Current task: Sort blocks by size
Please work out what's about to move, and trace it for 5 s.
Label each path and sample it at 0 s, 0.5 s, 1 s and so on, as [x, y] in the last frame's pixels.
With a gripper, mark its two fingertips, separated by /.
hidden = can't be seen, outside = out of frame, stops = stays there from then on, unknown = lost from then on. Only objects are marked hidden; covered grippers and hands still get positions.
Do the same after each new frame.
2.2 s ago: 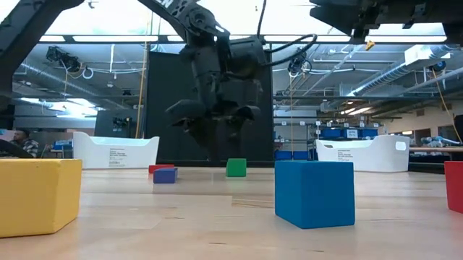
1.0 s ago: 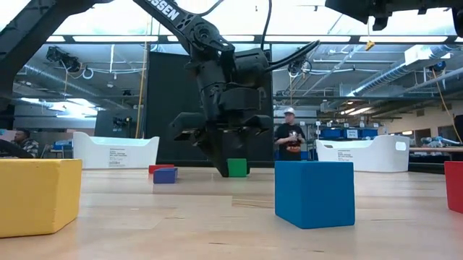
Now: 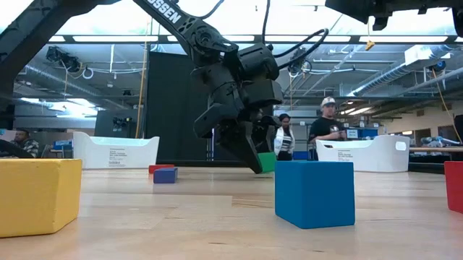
green cube: [265, 162] [274, 161] [304, 168] [312, 168] hidden hidden hidden hidden [298, 170] hidden hidden
robot's left gripper: [272, 170]/[259, 173] [276, 166]/[265, 168] [288, 158]/[279, 160] [311, 168]/[295, 174] [325, 174]/[315, 182] [326, 183]/[318, 188] [319, 190]/[314, 193] [326, 157]/[327, 160] [304, 162]/[318, 162] [296, 157]/[319, 159] [287, 165]/[317, 166]
robot's right gripper: outside/[325, 2] outside/[325, 1] outside/[325, 1] outside outside outside outside outside outside/[330, 1] outside outside

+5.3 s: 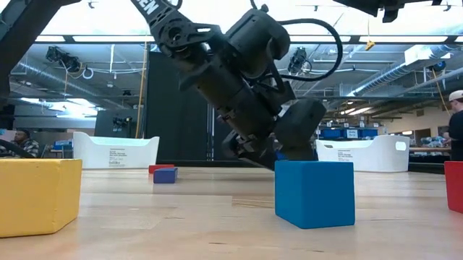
robot's left gripper: [284, 172]/[316, 170] [284, 180]/[316, 179] [284, 180]/[309, 182] [288, 180]/[304, 182] [294, 176]/[306, 178] [320, 129]/[331, 127] [327, 110]/[336, 107] [343, 118]/[352, 115] [332, 130]/[343, 127] [329, 120]/[343, 117] [342, 100]/[342, 100]

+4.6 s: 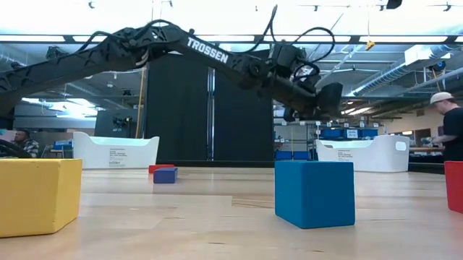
robot's left gripper: [330, 117]/[341, 114] [336, 99]/[336, 99] [266, 72]/[266, 71] [201, 42]/[201, 42] [185, 47]/[185, 46] stops
robot's right gripper: outside outside outside outside [353, 33]/[337, 60] outside/[458, 102] outside/[445, 153] [437, 167]/[408, 159] [426, 164]/[401, 156] [447, 187]/[413, 173] outside/[458, 175]

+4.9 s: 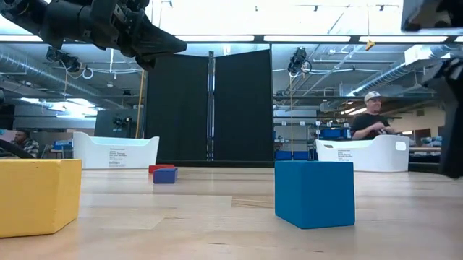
red cube: hidden hidden hidden hidden [372, 134] [336, 103] [360, 121] hidden hidden hidden hidden
robot's left gripper: [186, 46]/[186, 46] [186, 47]/[186, 47] [186, 49]/[186, 48] [185, 50]/[185, 50] [185, 53]/[184, 53] [181, 66]/[181, 66] [177, 82]/[177, 81] [123, 103]/[121, 96] [52, 125]/[71, 124] [4, 156]/[36, 156] [8, 185]/[40, 187]
robot's right gripper: outside/[451, 178] outside outside outside [370, 144]/[355, 139] [328, 105]/[327, 100] [344, 128]/[354, 121] [288, 99]/[302, 98] [261, 67]/[272, 73] [257, 60]/[267, 66] [255, 53]/[265, 60]

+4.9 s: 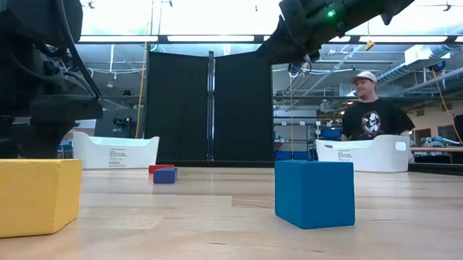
flat red block: hidden hidden [108, 116] [113, 105] [117, 126] hidden hidden hidden hidden hidden hidden
robot's left gripper: [8, 183]/[40, 186] [27, 184]/[41, 186] [109, 107]/[119, 106] [106, 110]/[115, 111] [114, 128]/[132, 127] [138, 79]/[150, 66] [150, 66]/[154, 48] [164, 55]/[165, 36] [172, 60]/[174, 43] stops
robot's right gripper: [256, 55]/[266, 62] [255, 53]/[265, 60] [255, 50]/[264, 57] [254, 37]/[262, 48] [259, 16]/[264, 32] [295, 66]/[297, 75] [365, 110]/[364, 116] [336, 88]/[339, 100] [243, 64]/[250, 79] [288, 89]/[264, 102] [343, 76]/[279, 104]

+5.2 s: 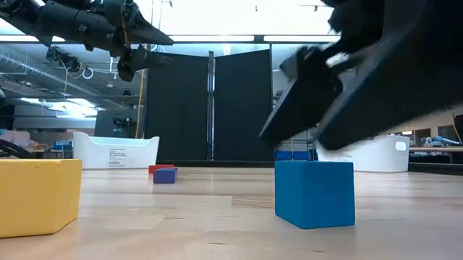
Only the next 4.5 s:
blue cube: [315, 194] [315, 194] [287, 102] hidden hidden hidden hidden hidden hidden hidden
robot's left gripper: [172, 61]/[173, 43] [171, 63]/[173, 44] [170, 54]/[167, 33] [158, 60]/[154, 37] [155, 70]/[156, 55] [104, 91]/[96, 77] outside outside outside [31, 156]/[43, 147]
robot's right gripper: [327, 144]/[270, 142] [309, 224]/[276, 205] [282, 111]/[273, 107] [325, 114]/[330, 113] [352, 129]/[363, 126] [309, 108]/[324, 110] [280, 87]/[292, 95] [270, 95]/[281, 103] [268, 87]/[279, 96] [266, 80]/[276, 89]

